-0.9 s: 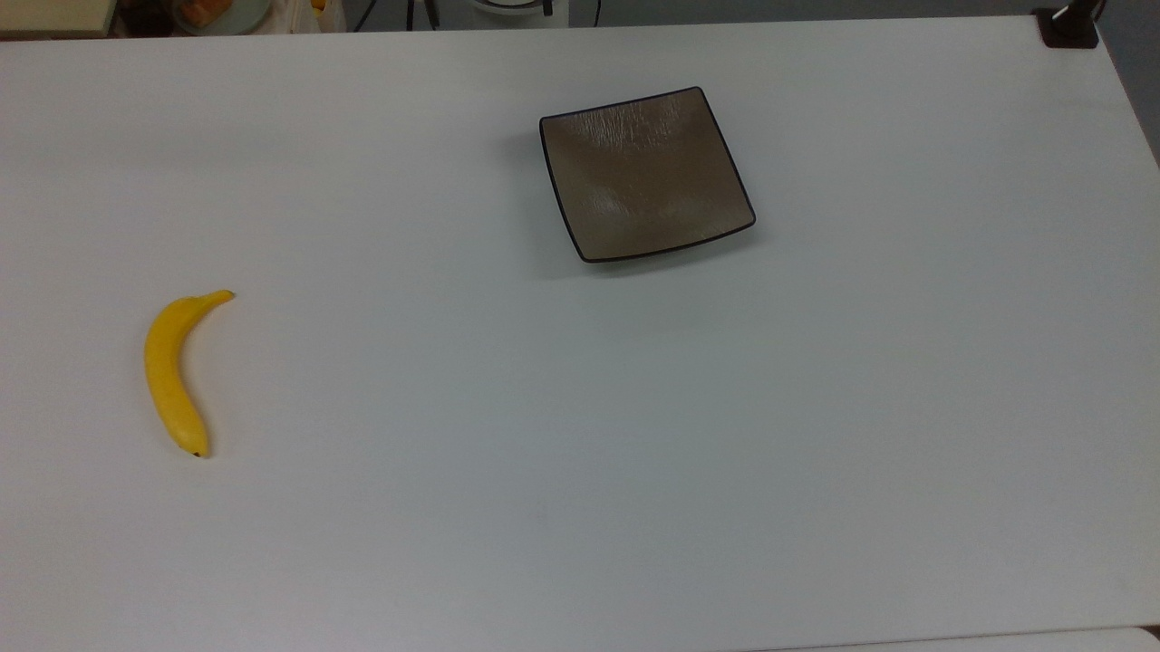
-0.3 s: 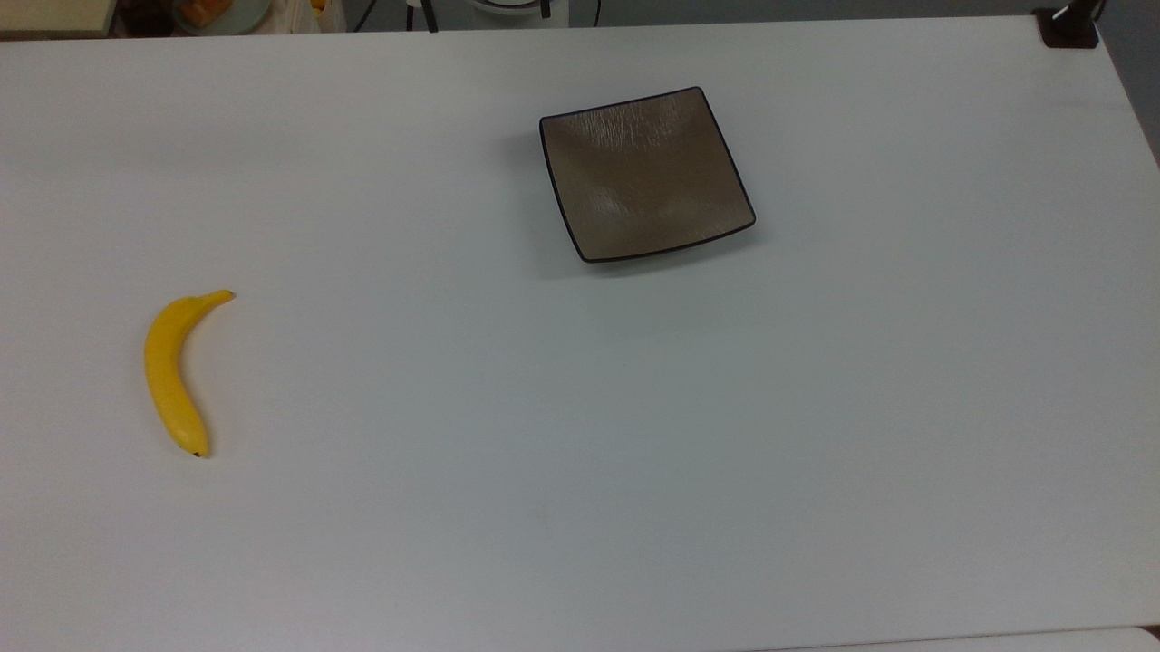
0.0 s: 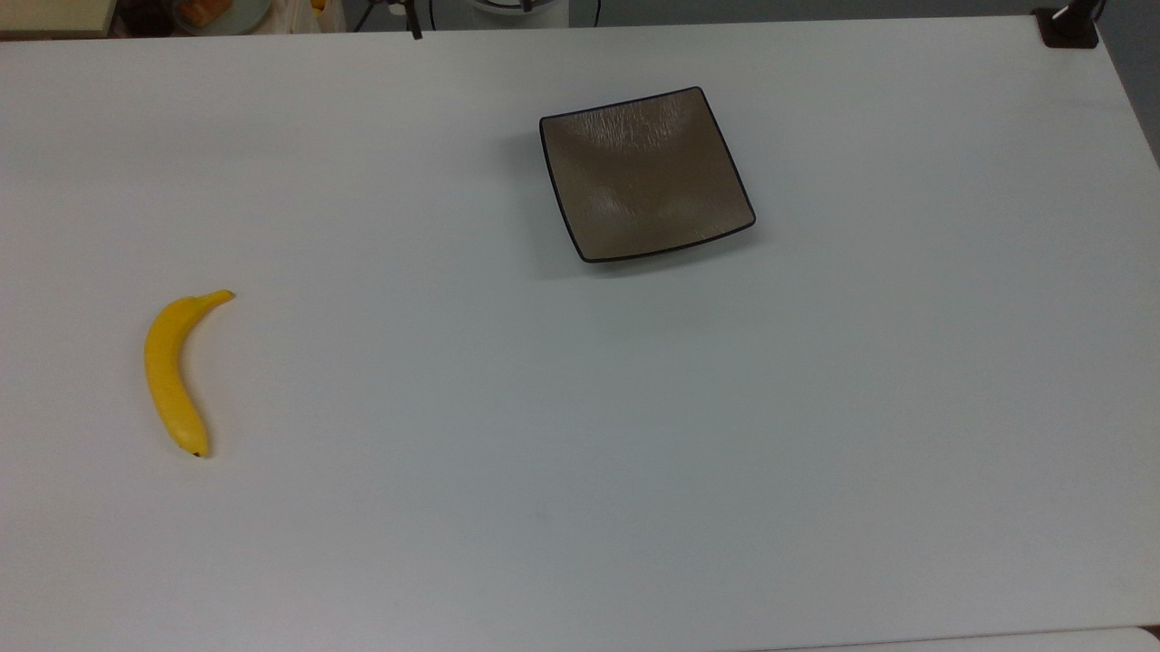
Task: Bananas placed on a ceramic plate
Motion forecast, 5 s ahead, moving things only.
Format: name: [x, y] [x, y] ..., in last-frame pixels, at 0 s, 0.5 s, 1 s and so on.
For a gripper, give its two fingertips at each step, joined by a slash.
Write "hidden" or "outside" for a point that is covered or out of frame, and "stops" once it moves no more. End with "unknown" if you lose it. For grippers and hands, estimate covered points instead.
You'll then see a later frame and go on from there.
yellow banana: [176, 366] [176, 366] [176, 366] [176, 366] [176, 366] [176, 366] [176, 366] [176, 366] [178, 364] [169, 355] [181, 286]
gripper: [418, 29]/[516, 5] [358, 75]/[446, 35] [268, 136]/[362, 98] [157, 235]/[247, 209] [130, 300]/[216, 281] [109, 338]/[195, 326] [117, 357]/[200, 347] [130, 360]/[197, 352] [154, 362]/[186, 357] [153, 361]/[182, 357] [150, 294]/[182, 289]

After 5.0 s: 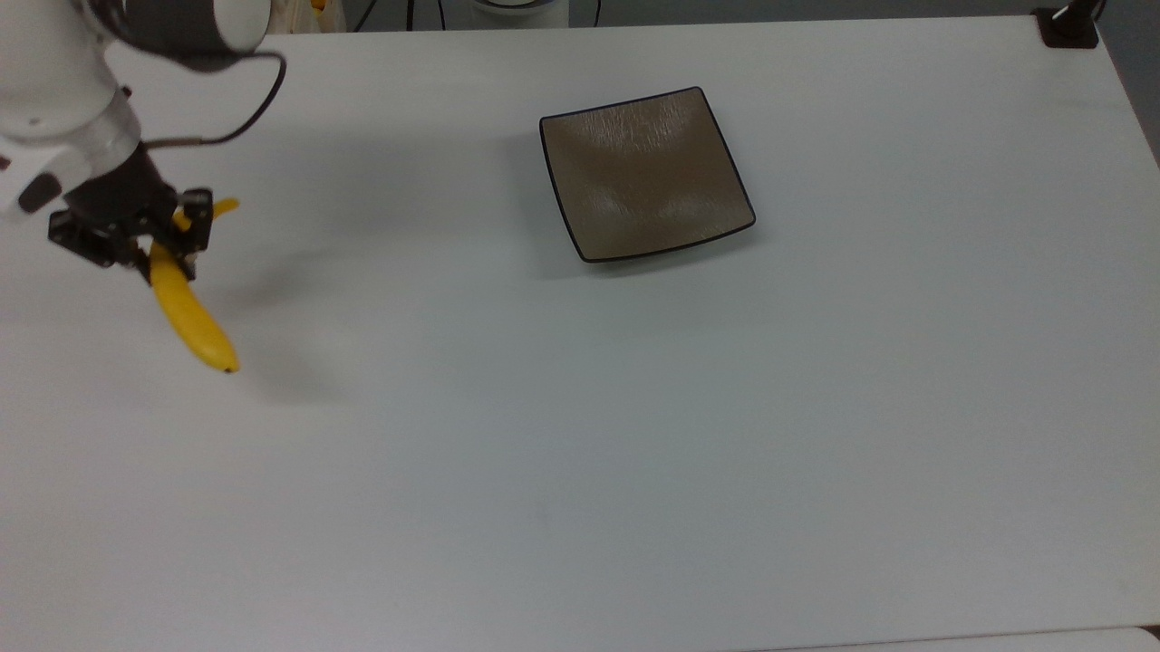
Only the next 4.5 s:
yellow banana: [183, 281] [349, 155] [495, 106] [580, 137] [600, 156] [631, 166] stops
gripper: [154, 287]/[186, 282] [316, 153]/[347, 142] [464, 92]/[494, 88] [550, 114]/[578, 116] [577, 138]/[604, 142] [611, 145]/[637, 148] [621, 150]/[646, 153] [620, 149]/[645, 153] [611, 144]/[659, 151] [601, 93]/[680, 104]

